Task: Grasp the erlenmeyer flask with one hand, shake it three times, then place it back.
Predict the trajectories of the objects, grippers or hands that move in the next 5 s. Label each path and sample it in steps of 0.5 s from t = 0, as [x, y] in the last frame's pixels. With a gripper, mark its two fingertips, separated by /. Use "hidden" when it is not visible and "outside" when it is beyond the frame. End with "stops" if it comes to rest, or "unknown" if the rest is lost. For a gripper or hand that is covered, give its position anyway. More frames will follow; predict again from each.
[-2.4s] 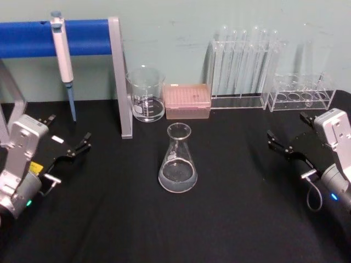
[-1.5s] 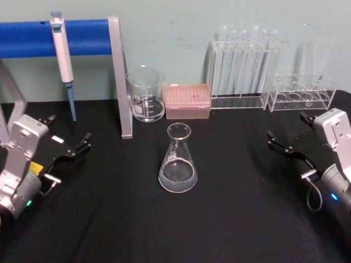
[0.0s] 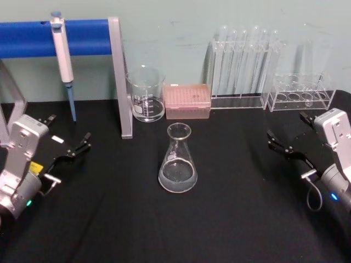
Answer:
robot's right gripper: [273, 134]/[304, 116] [273, 134]/[304, 116] [270, 136]/[300, 118] [260, 138]/[287, 121] [236, 154]/[259, 134] [206, 161]/[226, 138] [183, 158]/[202, 133] [169, 153]/[187, 128] [163, 150]/[181, 125] [160, 150]/[178, 125] [161, 149]/[177, 126]

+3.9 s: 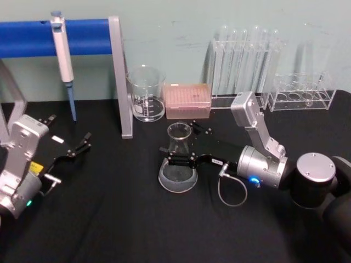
glass erlenmeyer flask: [178, 161] [178, 161] [178, 161] [178, 160] [180, 158] [190, 150] [206, 137] [217, 135] [216, 137] [200, 154] [181, 174]
robot's right gripper: [164, 150]/[181, 125] [160, 150]/[178, 125] [160, 150]/[178, 125] [164, 144]/[174, 130] [165, 143]/[173, 131] [173, 130]/[182, 118] [194, 114]/[205, 104] [208, 112]/[219, 102] [207, 114]/[219, 104] [187, 132]/[197, 120] [166, 156]/[173, 141]

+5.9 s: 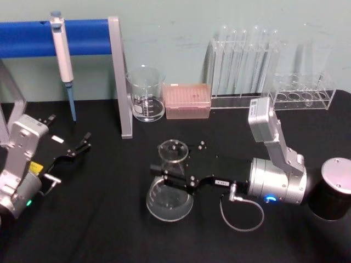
glass erlenmeyer flask: [171, 183] [190, 150] [222, 126] [244, 119] [252, 117] [243, 120] [222, 129] [201, 143] [190, 158] [178, 174] [180, 165]
robot's right gripper: [155, 165]/[162, 149] [178, 128]/[188, 115] [214, 103]/[226, 94] [238, 95]/[252, 88] [247, 93]/[261, 87] [238, 95]/[252, 89] [211, 106]/[223, 97] [183, 124]/[193, 112] [165, 149]/[172, 133] [161, 159]/[167, 142] [165, 148]/[171, 132]

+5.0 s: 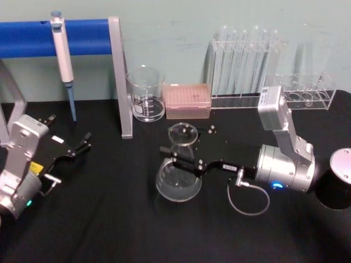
glass erlenmeyer flask: [180, 165] [201, 136] [228, 119] [247, 112] [254, 110] [243, 112] [224, 122] [208, 134] [203, 139] [201, 140] [198, 142]
robot's right gripper: [165, 148]/[171, 132] [190, 114]/[201, 102] [223, 93]/[236, 85] [242, 88]/[256, 82] [249, 86]/[264, 81] [238, 87]/[253, 81] [213, 99]/[226, 91] [194, 116]/[204, 104] [191, 119]/[201, 107] [189, 118]/[199, 107] [186, 122]/[196, 111]

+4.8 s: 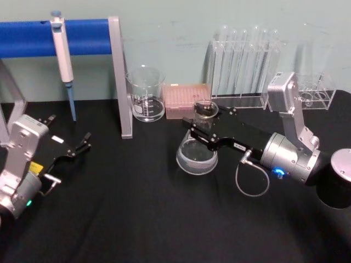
glass erlenmeyer flask: [200, 140] [195, 145] [191, 151] [190, 156] [190, 159] [190, 160] stops
robot's right gripper: [187, 120]/[197, 109] [183, 125]/[192, 114] [179, 132]/[188, 121] [178, 137]/[187, 126] [177, 140]/[186, 130] [177, 142]/[186, 131] [177, 142]/[186, 131] [174, 146]/[190, 126] [173, 149]/[192, 125] [182, 153]/[201, 129] [197, 157]/[215, 131]

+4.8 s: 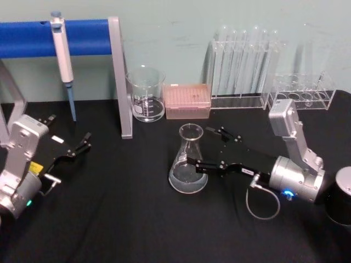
robot's right gripper: [191, 157]/[209, 132] [203, 153]/[221, 126] [214, 123]/[236, 100] [230, 109]/[258, 95] [227, 128]/[254, 115] [227, 132]/[253, 119] stops

